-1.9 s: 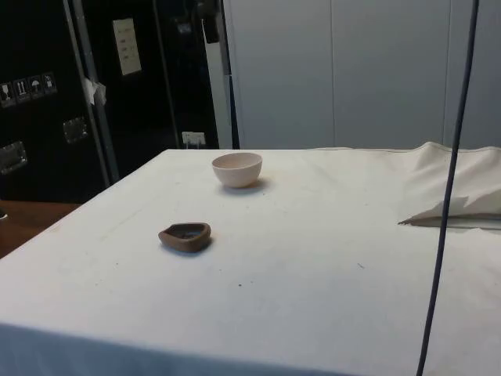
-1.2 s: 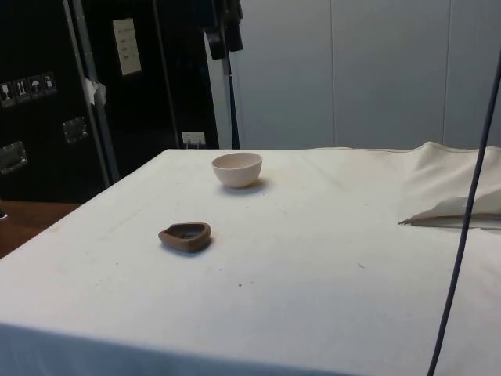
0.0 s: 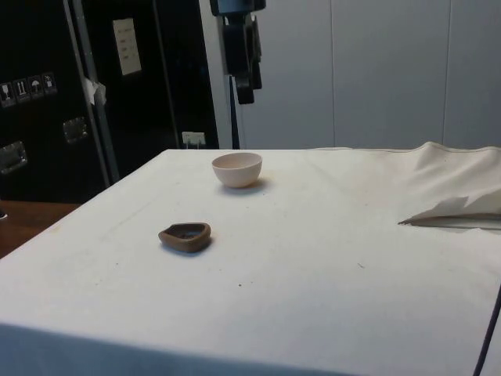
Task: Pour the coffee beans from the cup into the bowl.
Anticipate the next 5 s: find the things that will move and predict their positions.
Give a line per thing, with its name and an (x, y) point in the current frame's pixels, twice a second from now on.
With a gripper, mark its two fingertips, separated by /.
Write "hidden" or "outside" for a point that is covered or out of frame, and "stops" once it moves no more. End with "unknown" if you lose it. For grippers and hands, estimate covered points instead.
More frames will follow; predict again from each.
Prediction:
black two-finger gripper: (255, 88)/(246, 103) (256, 108)/(252, 125) (250, 122)/(249, 139) (242, 137)/(247, 153) (228, 146)/(238, 164) (217, 158)/(231, 176) (211, 171)/(231, 188) (206, 184)/(232, 201) (207, 191)/(239, 208) (201, 194)/(236, 209) (196, 204)/(235, 217)

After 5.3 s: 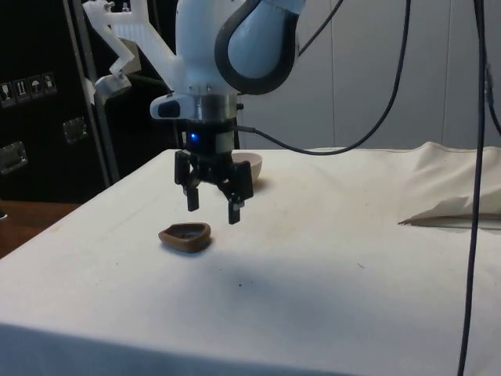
black two-finger gripper: (193, 210)/(234, 222) (193, 211)/(236, 222) (189, 211)/(233, 220) (188, 221)/(234, 230) (190, 227)/(237, 234) (189, 229)/(237, 235) (187, 231)/(237, 234) (188, 230)/(237, 233) (190, 228)/(238, 231) (189, 228)/(236, 233) (188, 229)/(235, 235)

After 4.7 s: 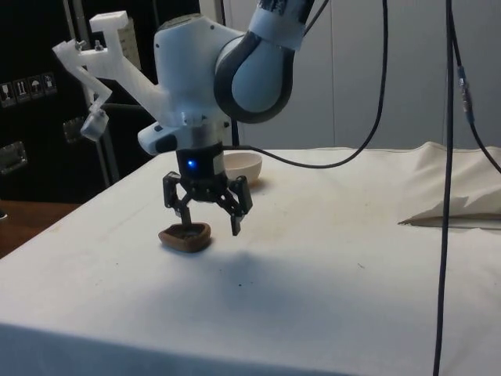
small brown cup: (186, 237) (186, 237) (186, 237) (186, 237) (186, 237) (187, 237) (194, 237) (188, 221) (185, 199) (182, 178) (179, 157)
black two-finger gripper: (188, 229)/(235, 234) (188, 229)/(235, 236) (188, 230)/(236, 238) (190, 231)/(236, 239) (196, 232)/(231, 241) (201, 234)/(227, 244) (209, 237)/(217, 242) (204, 222)/(212, 227) (200, 202)/(208, 207) (196, 181)/(204, 186) (193, 161)/(200, 165)

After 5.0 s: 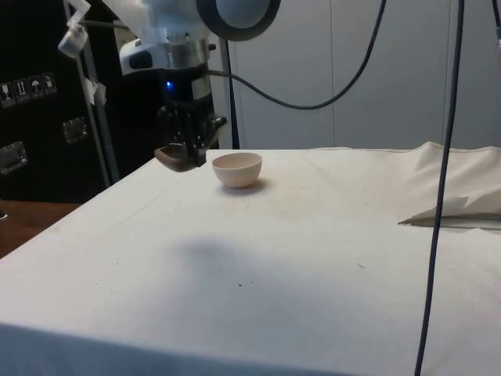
small brown cup: (179, 157) (178, 147) (178, 137) (179, 130) (183, 124) (188, 117) (194, 114) (196, 111) (199, 111) (206, 110) (214, 114)
black two-finger gripper: (193, 161)/(200, 165) (191, 151)/(199, 155) (190, 141)/(197, 146) (189, 134)/(196, 138) (190, 127)/(196, 132) (193, 122)/(199, 126) (198, 117)/(204, 121) (200, 114)/(205, 118) (201, 113)/(205, 117) (207, 112)/(211, 117) (215, 116)/(219, 120)

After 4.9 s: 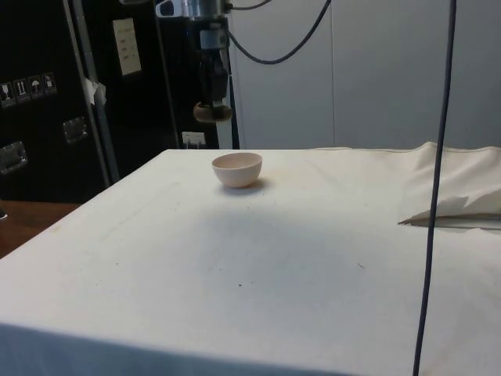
small brown cup: (213, 112) (217, 120) (211, 124) (217, 123) (219, 127) (219, 129) (220, 129) (221, 130) (219, 133) (217, 136) (216, 138)
black two-finger gripper: (214, 114)/(218, 119) (218, 121)/(221, 126) (212, 124)/(214, 128) (218, 122)/(219, 126) (219, 126)/(220, 130) (219, 128)/(219, 132) (220, 127)/(219, 131) (220, 128)/(219, 132) (219, 131)/(217, 135) (216, 134)/(214, 138) (215, 135)/(212, 139)

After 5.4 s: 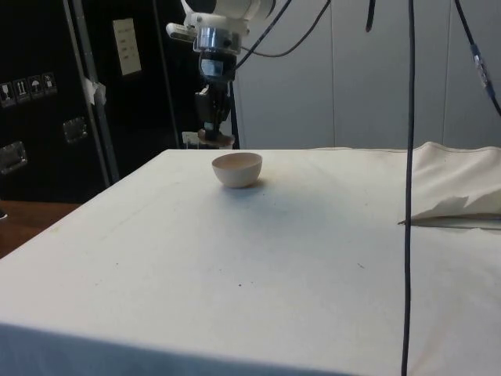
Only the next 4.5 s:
black two-finger gripper: (214, 136)/(210, 139) (212, 140)/(207, 143) (213, 141)/(209, 144) (213, 140)/(208, 143) (210, 137)/(205, 139) (208, 134)/(203, 135) (210, 133)/(205, 135) (210, 133)/(204, 134) (210, 130)/(204, 131) (213, 128)/(207, 128)

